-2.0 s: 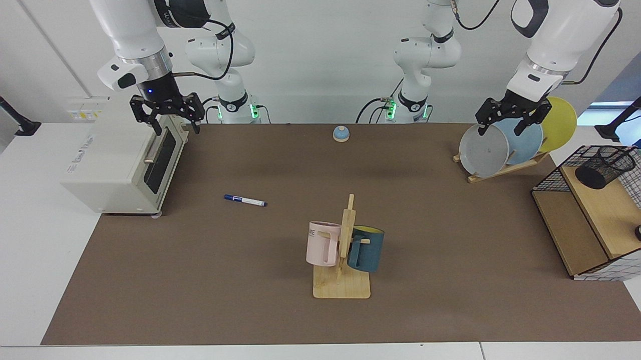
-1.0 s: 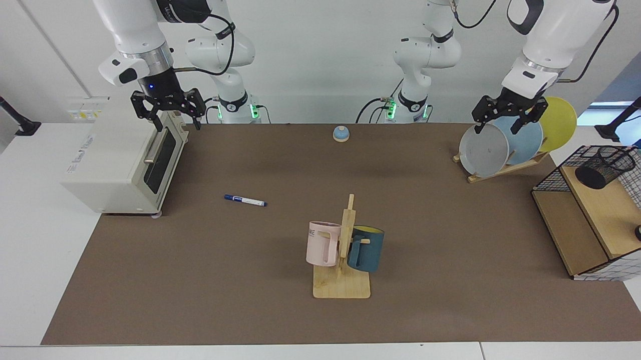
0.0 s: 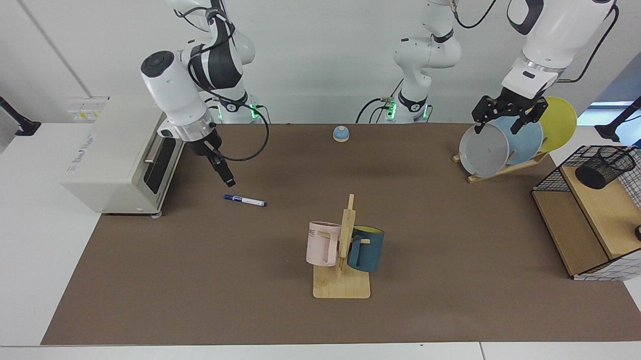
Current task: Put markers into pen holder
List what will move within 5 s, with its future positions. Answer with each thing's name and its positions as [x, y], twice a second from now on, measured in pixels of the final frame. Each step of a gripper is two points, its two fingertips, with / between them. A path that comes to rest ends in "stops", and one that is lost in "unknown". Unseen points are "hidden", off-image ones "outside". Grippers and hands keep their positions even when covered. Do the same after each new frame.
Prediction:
robot's left gripper: [478, 132]/[512, 132] [478, 132]/[512, 132] [478, 132]/[512, 132] [478, 132]/[512, 132] [478, 132]/[512, 132] [476, 127]/[510, 127] [453, 123]/[488, 130] [439, 125]/[473, 133] [447, 129]/[481, 132] [454, 133]/[487, 133] [453, 134]/[486, 135]
robot's right gripper: [221, 167]/[232, 184] [229, 180]/[228, 203] [236, 185]/[233, 207] [237, 185]/[234, 208] [236, 191]/[235, 207] [237, 197]/[237, 202] [267, 192]/[267, 192] [258, 189]/[259, 191] [227, 180]/[235, 197] [237, 180]/[245, 199] [237, 188]/[243, 203]

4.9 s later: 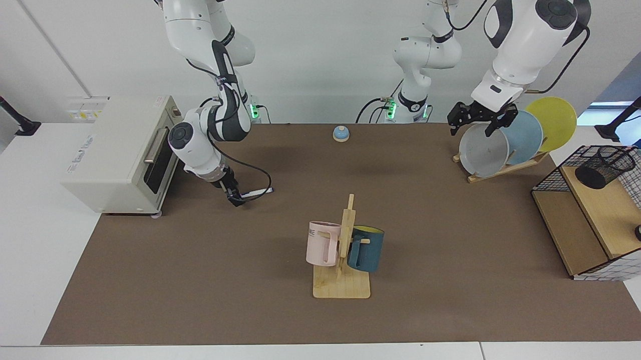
blue-capped white marker: [252, 194] [252, 189] [269, 174] [332, 147] [369, 133] [382, 126] [385, 123] [385, 123] [400, 127] [453, 135] [527, 136]
robot's left gripper: [453, 134]/[486, 134] [453, 134]/[486, 136] [455, 130]/[487, 144] [462, 136]/[484, 159] [450, 129]/[458, 154] [421, 117]/[425, 141] [400, 118]/[400, 136] [403, 123]/[403, 128] [407, 123]/[408, 128] [471, 133]/[474, 137] [549, 126]/[553, 130]
robot's right gripper: [236, 185]/[243, 203] [241, 193]/[242, 198] [253, 181]/[254, 186] [320, 149]/[321, 155] [355, 138]/[355, 143] [368, 132]/[368, 137] [373, 128]/[373, 134] [374, 128]/[374, 133] [367, 129]/[368, 140] [304, 138]/[316, 156] [215, 146]/[237, 157]

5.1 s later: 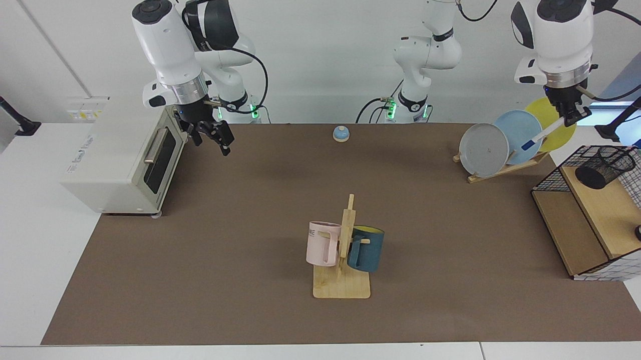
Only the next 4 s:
blue-capped white marker: [544, 133] [611, 126] [633, 132] [630, 148] [619, 160] [614, 164] stops
robot's left gripper: [567, 120]/[572, 124] [640, 107]/outside outside outside outside [605, 149]/[632, 175] [534, 161]/[569, 175] [478, 165]/[512, 169] [489, 132]/[524, 134]
robot's right gripper: [200, 145]/[226, 154] [167, 131]/[201, 132] [156, 118]/[189, 120] [186, 113]/[218, 116] [173, 116]/[206, 117] [156, 116]/[191, 122] [151, 120]/[189, 121] stops

